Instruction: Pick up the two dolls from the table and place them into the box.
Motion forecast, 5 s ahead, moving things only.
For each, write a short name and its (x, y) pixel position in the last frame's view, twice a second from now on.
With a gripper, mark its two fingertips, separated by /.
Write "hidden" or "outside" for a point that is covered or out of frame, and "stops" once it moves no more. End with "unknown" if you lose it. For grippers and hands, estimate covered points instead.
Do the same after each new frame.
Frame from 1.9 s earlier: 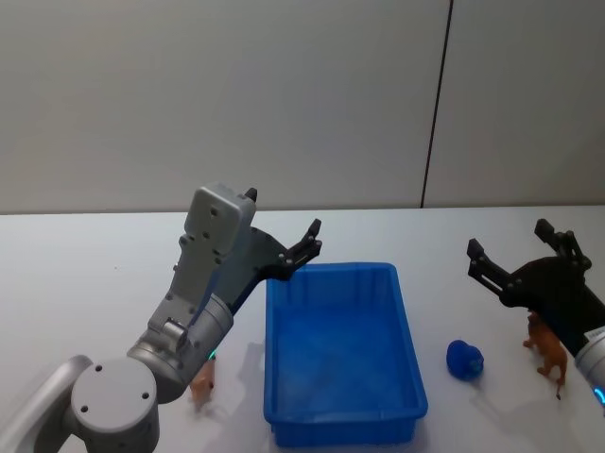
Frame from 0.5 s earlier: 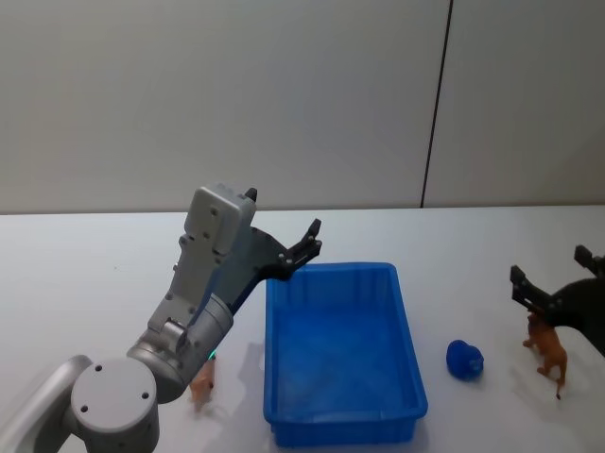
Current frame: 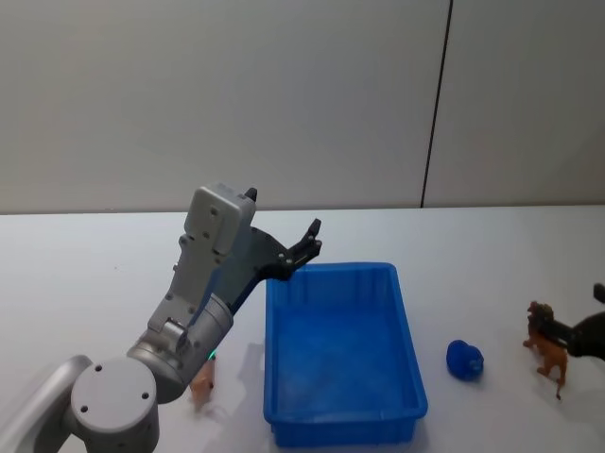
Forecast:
brown toy lion: (545, 344) (545, 344) (546, 343) (544, 340) (533, 306) (493, 281) (430, 321) (367, 360) (341, 372) (326, 379) (326, 379)
robot's right gripper: (537, 311)/(593, 290) (539, 348)/(591, 329) (537, 364)/(575, 350) (544, 360)/(559, 355) (535, 329)/(550, 324) (494, 297)/(508, 289) (428, 308)/(440, 296) (385, 334)/(406, 311) (393, 332)/(432, 293) (434, 335)/(477, 300) (457, 362)/(499, 331)

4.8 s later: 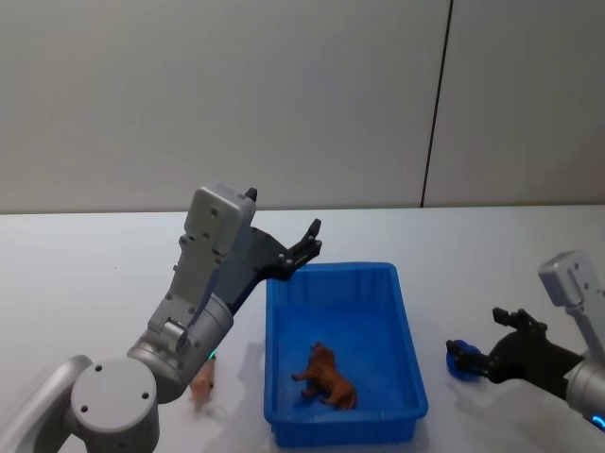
blue rubber duck: (464, 360) (464, 360) (462, 356) (452, 339) (423, 326) (389, 394) (385, 387) (380, 378) stops
robot's left gripper: (254, 191)/(314, 221) (254, 191)/(314, 221) (254, 191)/(314, 221) (254, 191)/(314, 221) (254, 191)/(314, 221) (254, 191)/(314, 221) (254, 191)/(314, 221) (254, 191)/(314, 221) (237, 213)/(298, 241) (201, 280)/(263, 301) (185, 328)/(246, 346)
robot's right gripper: (452, 351)/(495, 319) (453, 373)/(494, 343) (455, 370)/(479, 353) (452, 344)/(468, 333) (415, 316)/(425, 307) (368, 339)/(391, 314) (369, 342)/(409, 300) (414, 333)/(456, 296) (433, 330)/(475, 295) (438, 330)/(480, 295) (440, 330)/(482, 295)

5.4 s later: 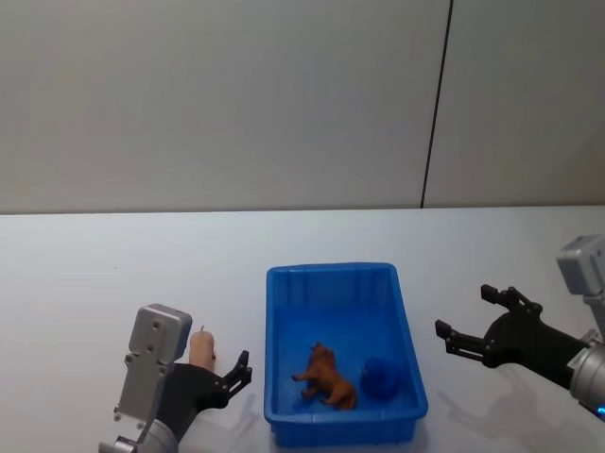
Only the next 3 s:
pink toy pig: (201, 366) (201, 366) (202, 365) (206, 354) (225, 309) (274, 266) (337, 319)
robot's left gripper: (184, 337)/(242, 354) (177, 349)/(233, 365) (180, 360)/(224, 372) (192, 362)/(213, 368) (210, 313)/(231, 321) (265, 248)/(287, 259) (291, 217)/(336, 245)

